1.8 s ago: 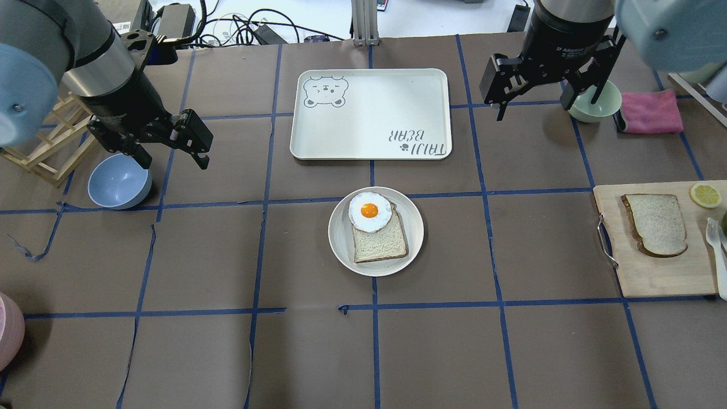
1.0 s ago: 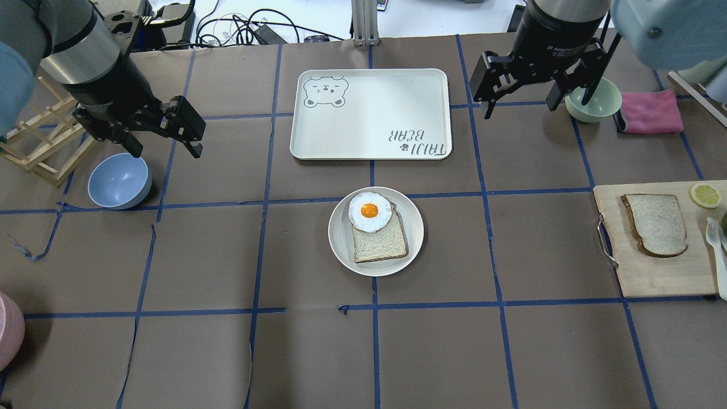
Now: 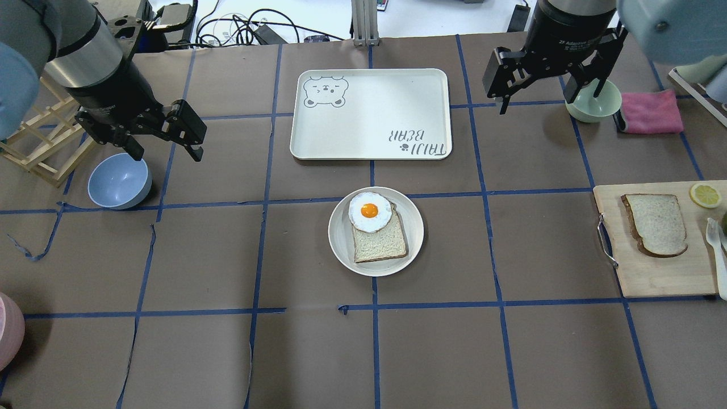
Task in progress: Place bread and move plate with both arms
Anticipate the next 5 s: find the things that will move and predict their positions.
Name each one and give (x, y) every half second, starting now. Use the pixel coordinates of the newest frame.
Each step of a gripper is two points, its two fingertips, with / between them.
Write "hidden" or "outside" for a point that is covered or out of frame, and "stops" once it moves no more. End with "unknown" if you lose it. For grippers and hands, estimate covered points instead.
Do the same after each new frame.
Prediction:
robot's right gripper: (503, 108)/(566, 98) (498, 107)/(561, 100) (488, 102)/(549, 101) (499, 103)/(559, 96) (500, 102)/(560, 92) (496, 91)/(556, 82) (487, 87)/(546, 80) stops

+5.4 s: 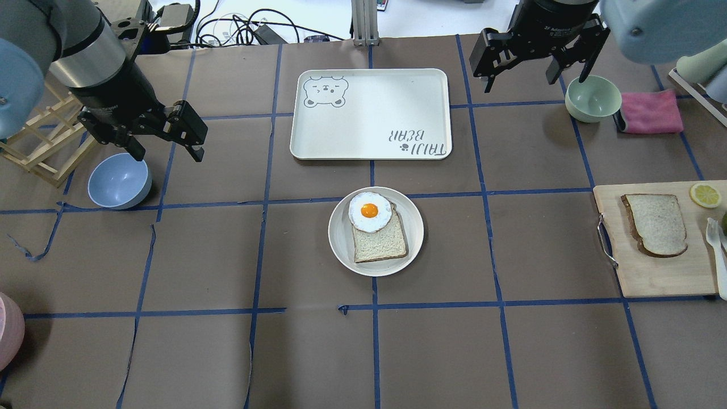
bread slice with dark crust: (655, 224) (655, 224) (655, 224) (655, 224) (658, 224) (658, 224) (661, 224) (669, 223) (676, 222) (678, 218) (676, 210)
robot's right gripper: (488, 87)/(547, 79) (489, 89)/(548, 82) (545, 125)/(604, 116) (608, 184)/(664, 177) (622, 213)/(673, 205) (626, 223)/(669, 216) (629, 225)/(668, 216) (645, 227)/(658, 225) (656, 227)/(659, 226) (659, 222)/(662, 221) (658, 208)/(661, 207)

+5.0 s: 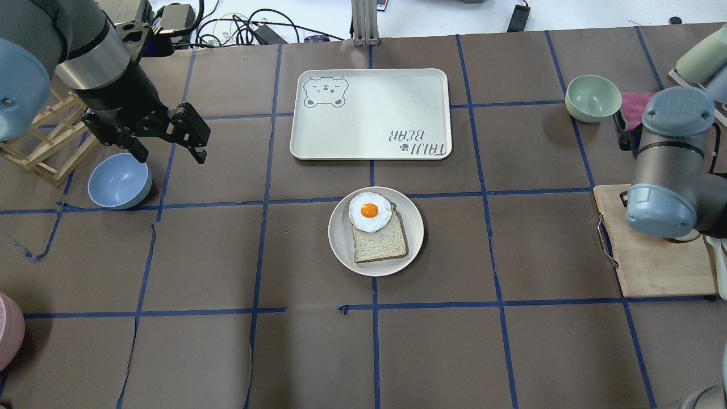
bread slice with dark crust: (676, 210) hidden (561, 183) (476, 197) (380, 216) (376, 215) stops
robot's left gripper: (148, 159)/(202, 160) (148, 159)/(202, 160) (149, 160)/(203, 161) (151, 162)/(204, 163) (152, 165)/(205, 165) (148, 163)/(202, 164) (147, 164)/(201, 165) (148, 164)/(202, 165) (149, 165)/(202, 166) (154, 169)/(206, 169) (170, 174)/(218, 174)
robot's right gripper: (658, 209)/(661, 208) (638, 195)/(641, 194) (523, 177)/(526, 176) (412, 208)/(415, 208) (363, 210)/(366, 210) (359, 211)/(362, 210) (359, 214)/(362, 213) (343, 198)/(369, 196) (382, 147)/(432, 142) (440, 121)/(498, 112) (469, 102)/(529, 94)

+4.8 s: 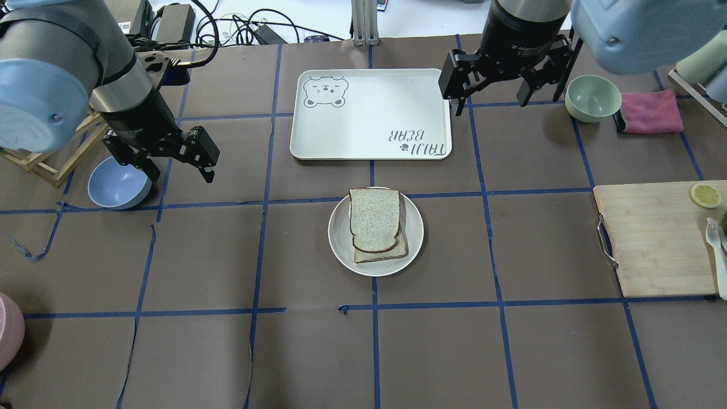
bread slice with dark crust: (375, 219) (375, 219) (375, 219) (375, 219) (375, 219) (375, 219) (376, 204) (377, 187) (376, 168) (368, 126) (360, 87)
round white plate: (376, 232) (376, 232) (376, 232) (376, 232) (376, 232) (376, 232) (376, 217) (376, 201) (374, 183) (367, 142) (359, 102)
square bread slice: (378, 234) (378, 234) (378, 234) (378, 234) (378, 234) (378, 234) (379, 219) (379, 202) (378, 186) (370, 144) (364, 105)
fried egg: hidden hidden hidden hidden hidden hidden hidden hidden (364, 164) (357, 124) (351, 87)
robot's left gripper: (160, 178)/(210, 178) (211, 178)/(254, 178) (262, 207)/(296, 205) (291, 218)/(322, 214) (307, 226)/(336, 221) (317, 232)/(341, 228) (330, 229)/(332, 228) (330, 210)/(332, 209) (327, 187)/(329, 186) (312, 146)/(314, 146) (317, 106)/(318, 105)
robot's right gripper: (460, 109)/(520, 101) (476, 96)/(538, 89) (499, 93)/(562, 85) (503, 104)/(564, 94) stops

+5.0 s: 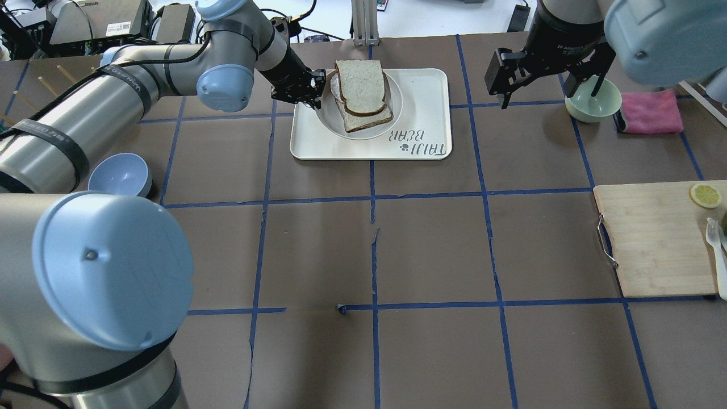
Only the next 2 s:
robot's left gripper: (316, 106)/(318, 106) (324, 111)/(326, 111) (318, 112)/(333, 107) (274, 101)/(310, 90) (210, 97)/(255, 88)

